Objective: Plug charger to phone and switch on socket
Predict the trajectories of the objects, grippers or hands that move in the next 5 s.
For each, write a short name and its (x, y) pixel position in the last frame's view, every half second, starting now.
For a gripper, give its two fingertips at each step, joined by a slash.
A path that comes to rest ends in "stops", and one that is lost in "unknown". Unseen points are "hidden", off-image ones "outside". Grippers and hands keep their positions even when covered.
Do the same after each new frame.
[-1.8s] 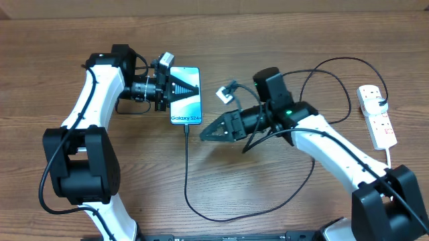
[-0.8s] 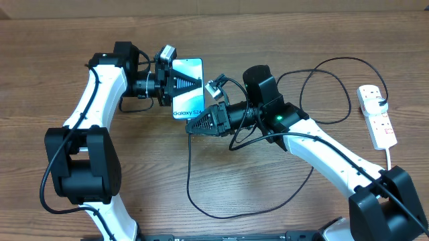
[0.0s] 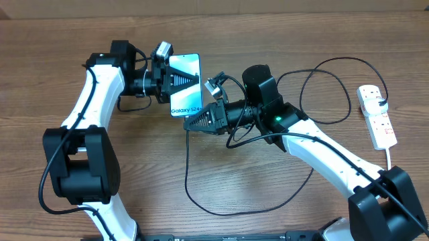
blue-screen smartphone: (186, 86) (184, 84) (184, 84) (189, 88) (193, 91) (196, 93) (198, 94) (209, 105) (223, 113) (222, 116) (215, 120)
black charging cable: (292, 129) (292, 129) (292, 129) (293, 130) (294, 131) (294, 132) (295, 133) (297, 136) stops
robot's left gripper: (198, 81)/(198, 81) (197, 80)/(197, 80) (197, 81)/(197, 80) (207, 88)/(207, 87) (208, 89)/(208, 89) (208, 88)/(208, 88) (209, 96)/(210, 89) (195, 103)/(205, 92) (163, 110)/(185, 101) (153, 112)/(179, 106) (153, 112)/(178, 106)
robot's right gripper: (187, 124)/(187, 124) (186, 123)/(186, 123) (186, 122)/(186, 122) (189, 100)/(200, 107) (192, 106)/(196, 108) (196, 106)/(197, 106) (199, 107)/(199, 107) (207, 121)/(207, 121) (223, 125)/(223, 125) (222, 133)/(222, 133) (214, 132)/(215, 133)

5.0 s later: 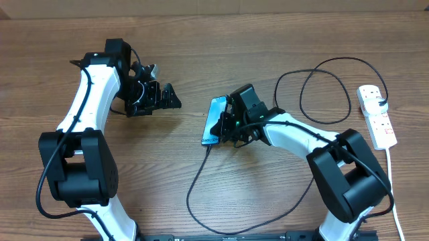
robot's right gripper: (214, 132)/(215, 133) (214, 132)/(217, 133) (215, 131)/(220, 132) (215, 129)/(221, 131) (214, 126)/(223, 129) (211, 125)/(224, 128) (207, 122)/(226, 127) (211, 123)/(233, 128) (217, 120)/(243, 128) (230, 120)/(258, 130) (263, 129)/(263, 129)

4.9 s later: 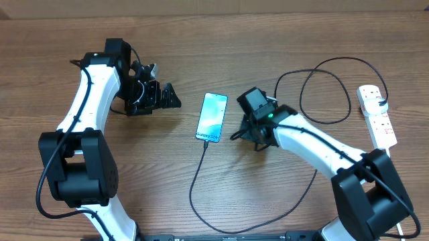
robot's right gripper: (255, 133)/(255, 133) (303, 91)/(324, 102) (380, 88)/(404, 118) (428, 90)/outside (417, 105)/outside (402, 114)/(427, 139) (395, 113)/(417, 138) (393, 111)/(414, 136) (389, 116)/(410, 141) (391, 118)/(410, 144) (389, 113)/(407, 139)

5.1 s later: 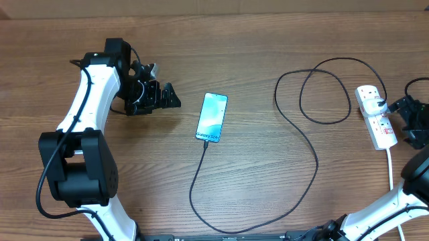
robot's right gripper: (389, 113)/(407, 139) (386, 116)/(405, 142) (383, 118)/(402, 144) (399, 113)/(415, 141) (390, 111)/(409, 137) (389, 113)/(409, 138) (388, 114)/(408, 140) (386, 116)/(405, 142) (386, 116)/(405, 141) (383, 118)/(403, 143) (381, 121)/(398, 144)

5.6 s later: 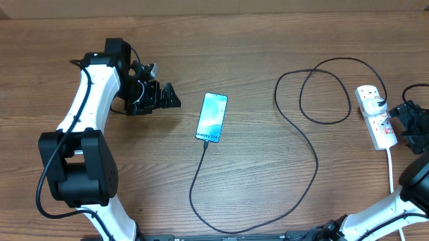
robot's right gripper: (392, 117)/(410, 144) (388, 115)/(407, 141) (389, 114)/(407, 140) (387, 115)/(406, 141) (387, 116)/(406, 142) (385, 117)/(405, 142) (382, 118)/(402, 142) (390, 119)/(409, 146) (389, 114)/(408, 140) (387, 115)/(406, 141) (384, 116)/(405, 141)

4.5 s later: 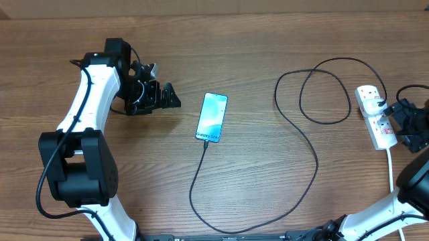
robot's right gripper: (387, 116)/(406, 141) (385, 116)/(405, 141) (386, 116)/(406, 141) (383, 118)/(403, 143) (387, 115)/(407, 140) (388, 115)/(409, 140) (387, 115)/(407, 140) (386, 117)/(406, 142) (384, 117)/(404, 143) (384, 120)/(405, 146) (372, 101)/(394, 122)

